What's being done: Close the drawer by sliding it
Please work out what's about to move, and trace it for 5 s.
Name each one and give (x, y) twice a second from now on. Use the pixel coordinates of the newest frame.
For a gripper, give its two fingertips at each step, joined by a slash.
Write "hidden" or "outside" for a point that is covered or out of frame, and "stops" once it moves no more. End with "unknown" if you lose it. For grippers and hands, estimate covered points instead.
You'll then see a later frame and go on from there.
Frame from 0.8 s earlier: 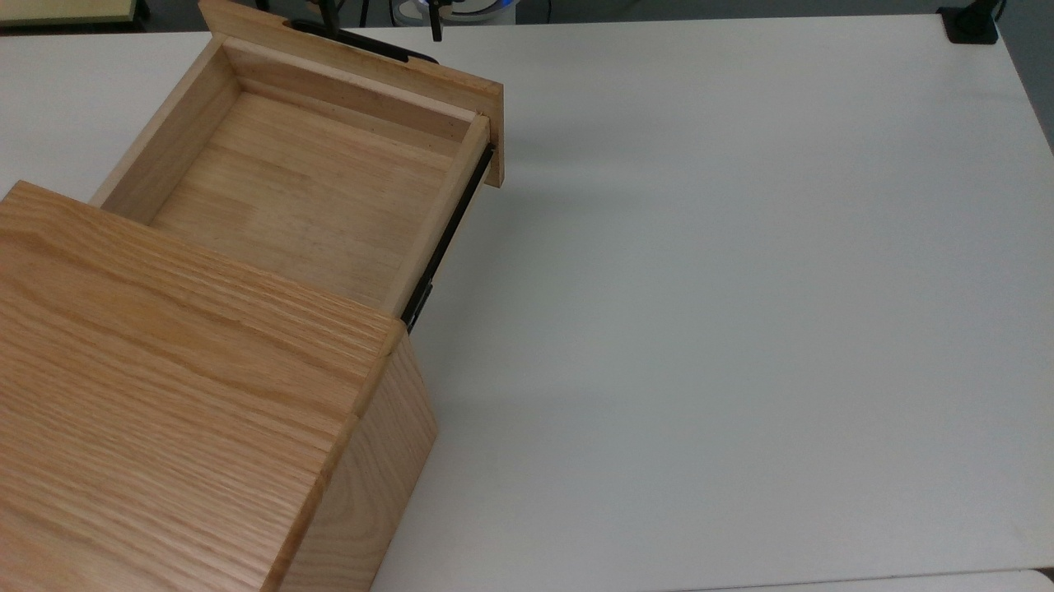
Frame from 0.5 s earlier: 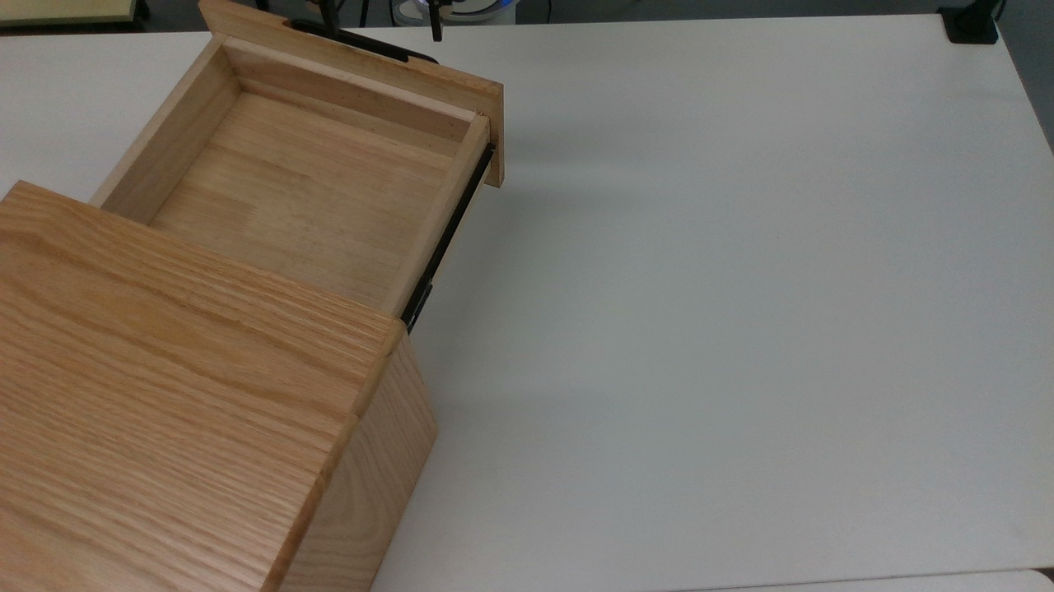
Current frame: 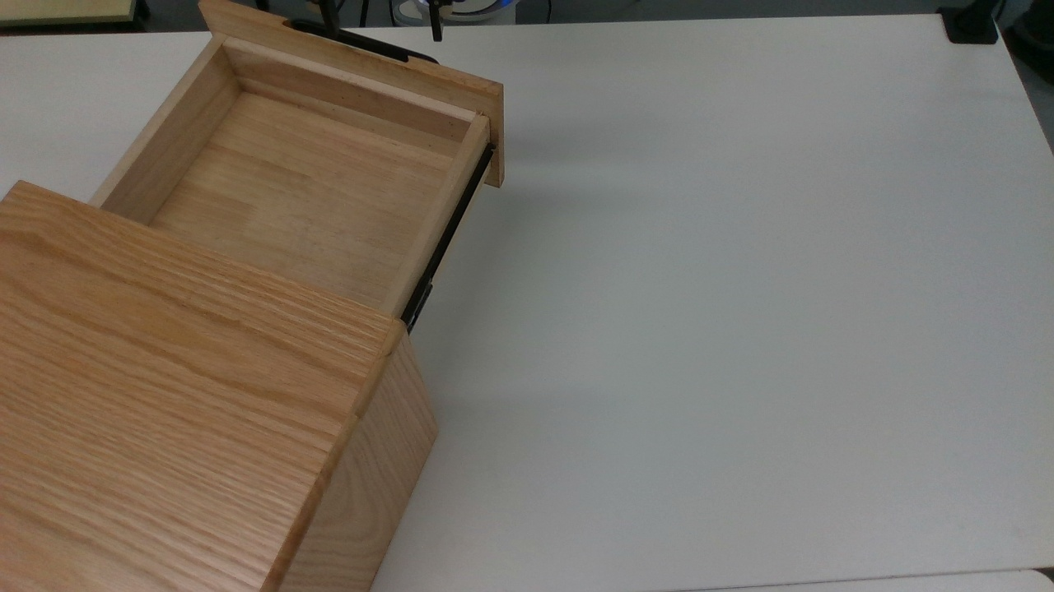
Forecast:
wooden drawer with black handle: (301, 178) (301, 178) (301, 178) (301, 178) (301, 178) (286, 207) (243, 287) (191, 385) (178, 410) stops
gripper: (341, 39)/(434, 41) (343, 34)/(435, 36) outside outside (388, 27)/(391, 28) (381, 91)/(382, 91) (340, 163)/(341, 163) (281, 237)/(282, 237) (256, 255)/(257, 255) (235, 112)/(278, 132) (314, 17)/(398, 45)

